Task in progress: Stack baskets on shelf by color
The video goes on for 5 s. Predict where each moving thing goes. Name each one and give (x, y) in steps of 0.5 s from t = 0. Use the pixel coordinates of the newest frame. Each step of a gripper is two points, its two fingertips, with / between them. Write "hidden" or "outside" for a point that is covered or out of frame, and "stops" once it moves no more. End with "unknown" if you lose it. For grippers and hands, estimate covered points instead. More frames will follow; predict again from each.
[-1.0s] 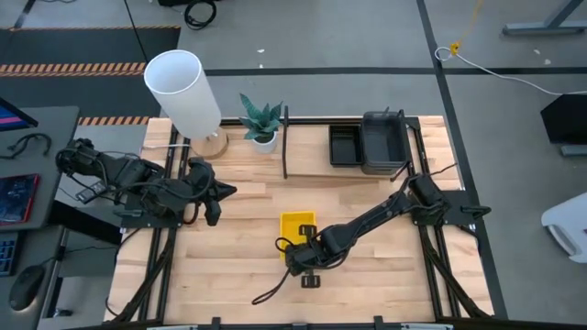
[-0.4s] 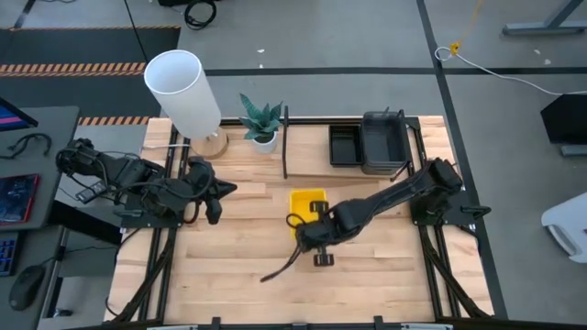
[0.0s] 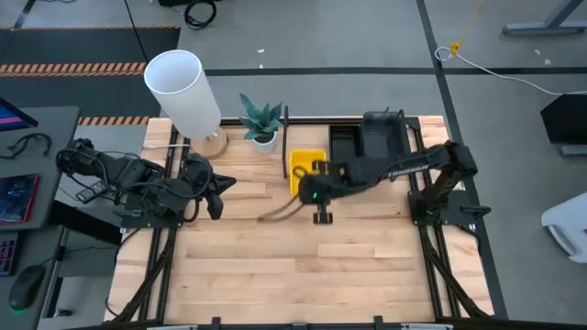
yellow plastic basket: (308, 173) (307, 148) (305, 143) stops
robot's left gripper: (236, 180)/(236, 181) (235, 174)/(235, 175) (233, 169)/(234, 170) (234, 172)/(234, 172) (246, 180)/(246, 180) (252, 179)/(252, 179) (252, 181)/(252, 181) (251, 182)/(252, 182) (240, 174)/(240, 174) (227, 155)/(227, 155) (229, 165)/(229, 165)
robot's right gripper: (309, 200)/(309, 199) (308, 169)/(308, 168) (305, 162)/(305, 160) (305, 163)/(308, 151) (317, 152)/(322, 140) (326, 150)/(329, 139) (321, 152)/(323, 141) (316, 159)/(318, 149) (320, 161)/(322, 153) (336, 166)/(336, 163) (352, 168)/(352, 168)

